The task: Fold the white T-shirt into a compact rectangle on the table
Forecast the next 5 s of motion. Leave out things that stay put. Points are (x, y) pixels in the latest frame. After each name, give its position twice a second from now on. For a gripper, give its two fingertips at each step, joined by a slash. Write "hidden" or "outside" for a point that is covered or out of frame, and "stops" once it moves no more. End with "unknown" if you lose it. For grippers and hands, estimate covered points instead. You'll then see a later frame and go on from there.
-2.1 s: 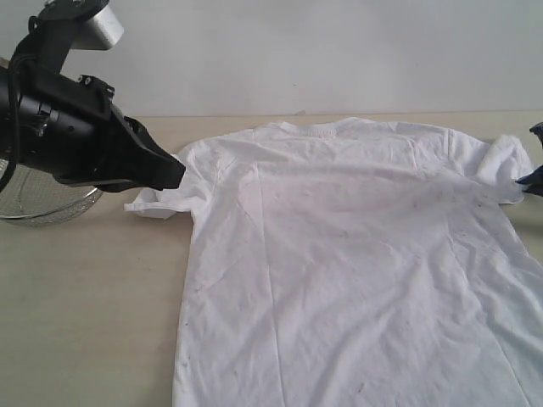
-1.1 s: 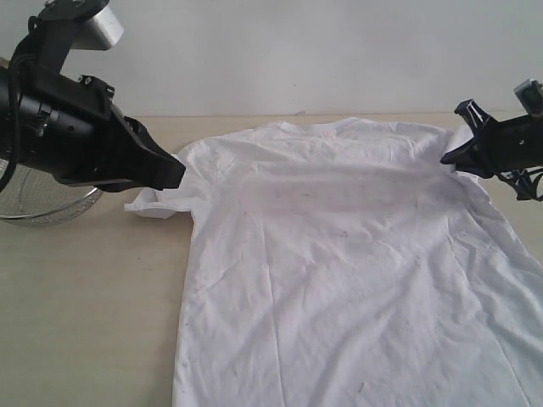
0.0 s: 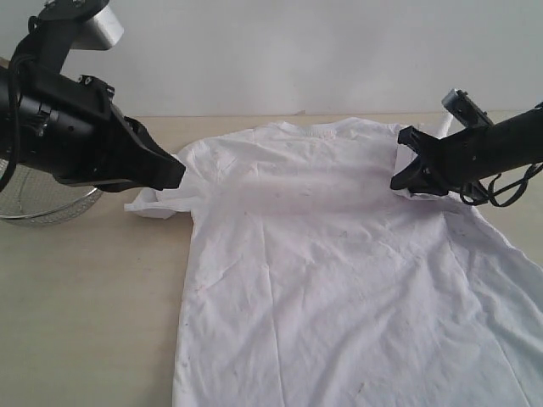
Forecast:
robot's left gripper: (177, 176)/(181, 178) (177, 176)/(181, 178) (177, 177)/(181, 179) (177, 178)/(181, 179) (180, 187)/(184, 188) (181, 194)/(184, 195) (181, 196)/(184, 198) stops
robot's right gripper: (393, 187)/(393, 187) (372, 187)/(399, 206) (395, 131)/(417, 144) (419, 102)/(435, 110) (353, 124)/(381, 131) (361, 157)/(388, 160) (372, 159)/(382, 160) (377, 151)/(377, 151) (371, 146)/(371, 146) (335, 158)/(369, 159) (405, 79)/(436, 84)

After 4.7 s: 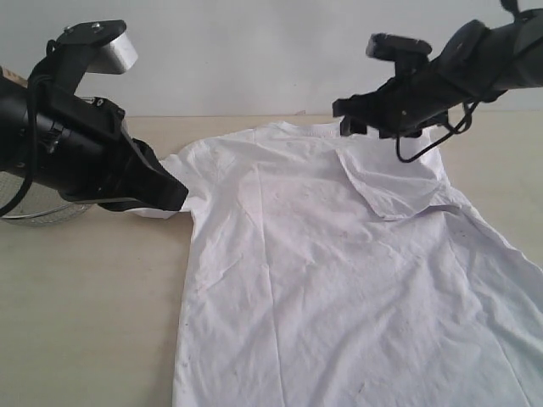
robot's right gripper: (345, 127)/(380, 131) (403, 89)/(432, 96) (414, 116)/(443, 122) (416, 119)/(427, 123) (416, 124)/(423, 127) (440, 122)/(440, 122) (449, 113)/(458, 112) (456, 128)/(482, 126) (447, 155)/(471, 161) (444, 199)/(469, 206) (468, 205)/(469, 205)

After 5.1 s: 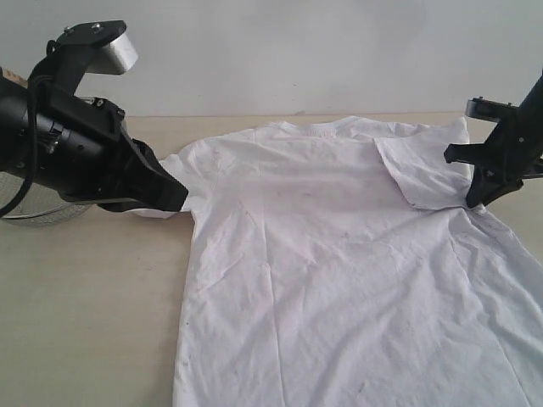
robot's left gripper: (180, 200)/(184, 202) (180, 201)/(184, 202) (180, 201)/(184, 202) (180, 202)/(183, 203) (180, 206)/(183, 207) (182, 205)/(186, 207) (185, 204)/(188, 206) (204, 173)/(207, 173) (75, 129)/(78, 128) outside/(3, 153) outside
robot's right gripper: (471, 205)/(471, 206) (463, 199)/(497, 206) (476, 136)/(476, 136) (458, 164)/(458, 164) (463, 127)/(463, 127) (458, 141)/(458, 141) (481, 97)/(481, 97) (487, 162)/(487, 162) (307, 164)/(331, 152) (123, 207)/(145, 183) (127, 233)/(146, 210)

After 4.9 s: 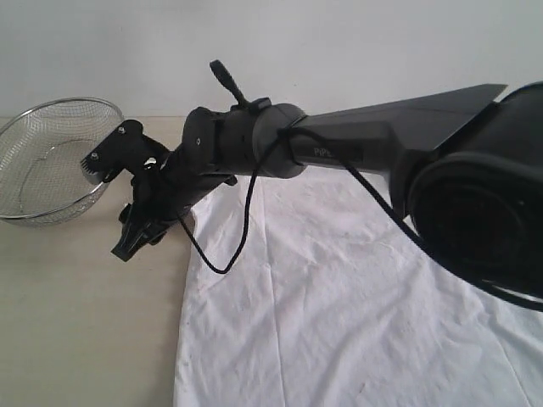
robot's right gripper: (125, 234)/(144, 210) (125, 219)/(144, 195) (119, 221)/(136, 196) (131, 218)/(132, 217) (123, 163)/(123, 163) (157, 153)/(157, 153) (187, 160)/(188, 160) (225, 165)/(225, 165) (258, 186)/(258, 186) (228, 195)/(258, 192) (222, 188)/(257, 186)

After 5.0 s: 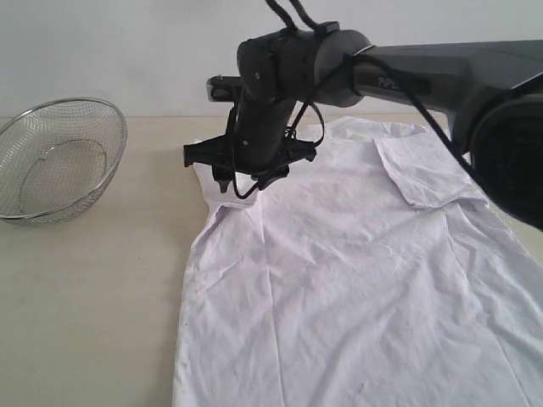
robot's left gripper: outside outside outside (48, 173)/(52, 171) (155, 107)/(157, 105) (200, 133)/(202, 133) (210, 154)/(215, 152) (204, 155)/(228, 143) (217, 171)/(241, 158) (222, 155)/(234, 148) (234, 147)/(236, 146)
robot's right gripper: (222, 188)/(257, 186) (261, 150)/(293, 155) (257, 136)/(282, 145) (259, 146)/(270, 149) (299, 161)/(299, 161) (381, 242)/(381, 242) stops

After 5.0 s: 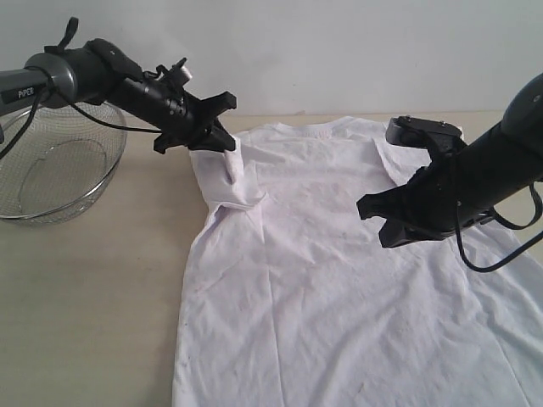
robot's left gripper: (234, 147)/(236, 146) (254, 131)/(256, 129) (253, 145)/(255, 143) (211, 148)/(231, 134) (197, 165)/(215, 158) (209, 168)/(213, 166) (208, 167)/(212, 166) (223, 169)/(227, 167) (213, 191)/(217, 190) (204, 191)/(209, 190) (189, 183)/(193, 184)

